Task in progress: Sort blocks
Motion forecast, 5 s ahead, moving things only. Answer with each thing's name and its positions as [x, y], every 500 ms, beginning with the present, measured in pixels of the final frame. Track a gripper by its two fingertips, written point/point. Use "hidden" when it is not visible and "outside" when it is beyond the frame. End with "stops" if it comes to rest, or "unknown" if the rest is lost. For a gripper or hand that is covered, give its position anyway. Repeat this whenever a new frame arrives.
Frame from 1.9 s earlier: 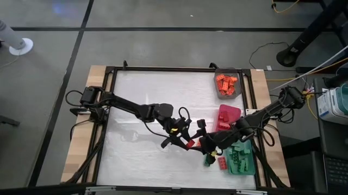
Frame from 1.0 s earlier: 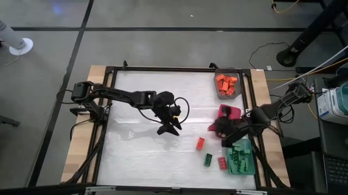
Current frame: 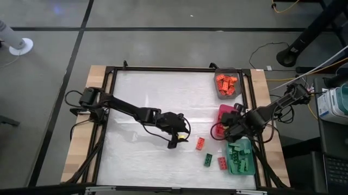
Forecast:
robot's left gripper: [190, 134]/[189, 141] [171, 122]/[170, 130] [147, 116]/[146, 124] [141, 114]/[141, 120] [141, 114]/[141, 120] [141, 114]/[141, 120] [138, 111]/[139, 118] [135, 108]/[135, 115] [135, 110]/[136, 116] [136, 109]/[136, 116] [135, 102]/[137, 109]
robot's right gripper: [225, 125]/[228, 119] [205, 142]/[204, 135] [203, 146]/[200, 141] [202, 146]/[198, 141] [203, 146]/[198, 142] [199, 146]/[195, 141] [204, 146]/[199, 142] [204, 146]/[199, 142] [202, 146]/[197, 142] [203, 142]/[199, 139] [202, 119]/[200, 114]

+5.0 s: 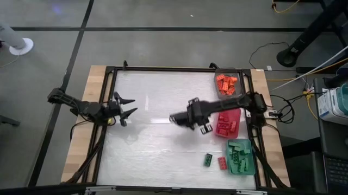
robot's left gripper: [135, 102]/[137, 109] [133, 93]/[137, 99] [134, 92]/[137, 98] [134, 93]/[137, 99] [139, 104]/[140, 111] stops
robot's right gripper: [202, 119]/[200, 114] [210, 94]/[210, 90] [221, 80]/[224, 75] [221, 80]/[226, 76] [209, 95]/[212, 90] [206, 125]/[205, 117] [210, 155]/[206, 147] [210, 168]/[205, 161] [212, 163]/[207, 156] [210, 163]/[205, 157] [209, 162]/[205, 157]

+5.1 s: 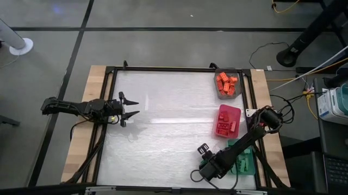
dark green block: [205, 159] hidden hidden hidden [236, 155] hidden hidden [236, 157] [236, 157] hidden hidden
robot's right gripper: [207, 161]/[205, 158] [211, 158]/[209, 154] [228, 160]/[227, 156] [243, 166]/[242, 160] [240, 167]/[240, 158] [224, 173]/[227, 165] [211, 168]/[218, 164] [216, 163]/[224, 160] [218, 165]/[226, 163] [214, 167]/[222, 165] [211, 165]/[219, 162]

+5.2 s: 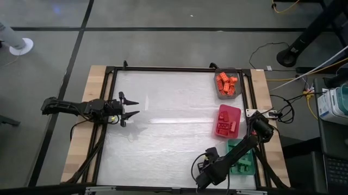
robot's right gripper: [212, 163]/[220, 161] [212, 164]/[219, 162] [216, 150]/[221, 149] [219, 129]/[223, 126] [232, 123]/[237, 120] [229, 126]/[236, 121] [223, 112]/[227, 104] [234, 110]/[233, 100] [231, 124]/[228, 115] [227, 124]/[224, 115] [223, 118]/[221, 110]

